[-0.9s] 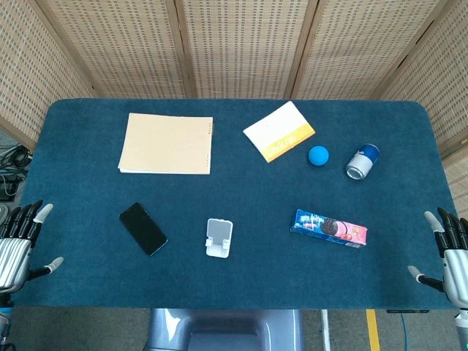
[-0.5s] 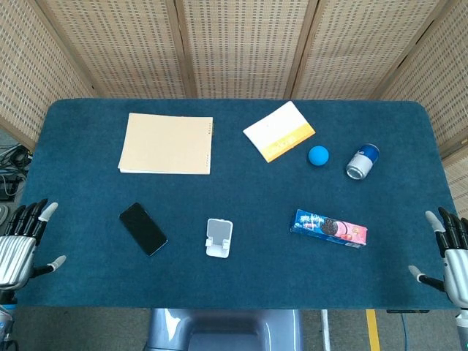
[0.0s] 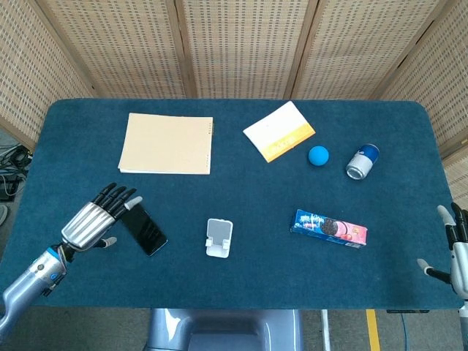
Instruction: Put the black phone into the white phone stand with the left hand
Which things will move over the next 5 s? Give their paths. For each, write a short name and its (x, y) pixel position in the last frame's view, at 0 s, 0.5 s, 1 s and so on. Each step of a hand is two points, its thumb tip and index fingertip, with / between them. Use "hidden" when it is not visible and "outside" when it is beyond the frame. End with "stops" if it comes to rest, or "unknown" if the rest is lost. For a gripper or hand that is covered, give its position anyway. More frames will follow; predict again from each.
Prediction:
black phone: (143, 229) (143, 229) (143, 229) (143, 229) (143, 229) (143, 229) (140, 230) (144, 214) (177, 206) (202, 214) (215, 221)
left robot hand: (116, 239)/(140, 198) (129, 244)/(165, 217) (129, 244)/(163, 222) (131, 243)/(164, 224) (132, 244)/(163, 226) (133, 244)/(163, 227) (132, 245)/(160, 229) (139, 231)/(165, 219) (167, 216)/(198, 222) (188, 218)/(220, 223) (200, 222)/(232, 224)

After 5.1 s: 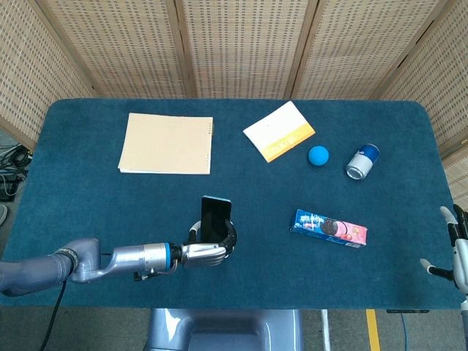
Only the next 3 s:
left robot hand: (200, 222)/(232, 224) (205, 226)/(235, 227) (205, 224)/(234, 225) (204, 225)/(244, 233) (189, 217)/(234, 222) (141, 217)/(165, 188) (100, 231)/(102, 177)

